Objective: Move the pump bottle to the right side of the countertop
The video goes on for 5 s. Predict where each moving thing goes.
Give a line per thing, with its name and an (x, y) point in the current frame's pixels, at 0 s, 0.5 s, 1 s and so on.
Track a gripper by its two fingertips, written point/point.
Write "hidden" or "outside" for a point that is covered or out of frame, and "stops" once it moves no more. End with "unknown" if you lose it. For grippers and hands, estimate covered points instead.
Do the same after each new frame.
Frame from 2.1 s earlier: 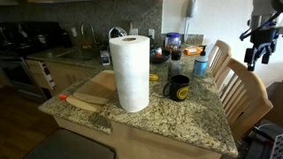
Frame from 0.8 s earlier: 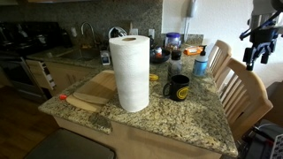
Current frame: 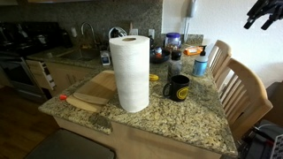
gripper: (262, 29)/(247, 28) (256, 22)/(241, 20) (237, 38)/(221, 37) (236, 38)/(220, 36) (231, 45)/(216, 47) (240, 49)/(228, 53) (268, 49)/(260, 58) (280, 48)/(269, 57) (277, 46)/(265, 53) stops

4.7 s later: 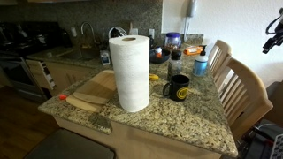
gripper: (277, 46)/(265, 53) (269, 43)/(256, 48) (249, 29)/(241, 36) (250, 27)/(244, 33) (261, 32)/(265, 40) (275, 34)/outside (256, 35)/(266, 44) (230, 46)/(238, 57) (226, 34)/(227, 45) (223, 38)/(224, 49) (208, 47)/(208, 58)

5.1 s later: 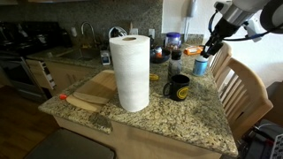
gripper: (207, 46)/(205, 57) (207, 35)/(201, 47) (213, 41)/(206, 52) (219, 48)/(212, 58) (211, 45)/(203, 53) (211, 44)/(203, 52) (211, 41)/(201, 49) (211, 37)/(200, 44) (205, 47)/(196, 52) (207, 43)/(197, 49) (208, 42)/(197, 48)

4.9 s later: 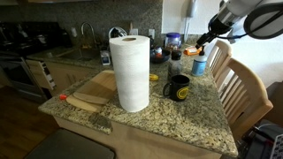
pump bottle with blue label: (199, 64) (199, 64) (200, 63) (200, 61) (201, 58) (202, 43) (200, 43) (212, 40) hidden hidden hidden
gripper: (208, 42)/(197, 48) (208, 42)/(197, 48) (206, 46)/(199, 50) (203, 48)/(201, 49) (204, 43)/(202, 44) (208, 28)/(206, 29) (207, 29)/(205, 29) (220, 26)/(218, 26) (221, 26)/(216, 26) (214, 33)/(205, 32) (189, 47)/(177, 46)

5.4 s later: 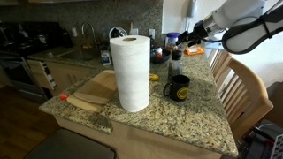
clear bottle with black cap: (175, 66) (172, 67) (156, 78) (155, 80) stops
gripper: (188, 45)/(176, 44) (173, 54)/(161, 53) (173, 52)/(161, 51) (173, 52)/(161, 51) (187, 51)/(175, 53) (193, 49)/(180, 52) (192, 41)/(178, 42) (184, 23)/(168, 22) (176, 32)/(162, 35) (182, 21)/(168, 24) (182, 32)/(169, 35)

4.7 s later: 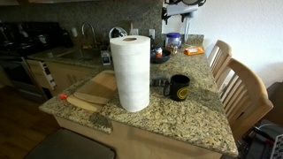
gripper: (181, 21)/(167, 23) (184, 37)/(171, 40) (180, 41)/(166, 42) (177, 46)/(165, 47) (173, 47)/(160, 47) (173, 47)/(161, 45) (177, 48)/(167, 45) (183, 41)/(173, 37) (193, 39)/(182, 36) (195, 40)/(185, 38) (192, 44)/(183, 44)

